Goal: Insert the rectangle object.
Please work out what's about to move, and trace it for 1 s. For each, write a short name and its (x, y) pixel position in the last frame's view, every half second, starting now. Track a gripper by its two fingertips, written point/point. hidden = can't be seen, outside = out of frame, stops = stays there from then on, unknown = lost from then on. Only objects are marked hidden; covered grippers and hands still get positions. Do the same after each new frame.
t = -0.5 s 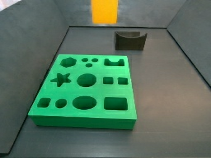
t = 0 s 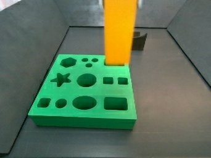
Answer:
orange rectangular block: (119, 24) (124, 59) (120, 75)
robot gripper: (102, 9)/(139, 9) (106, 53)/(143, 52) (102, 73)/(138, 72)

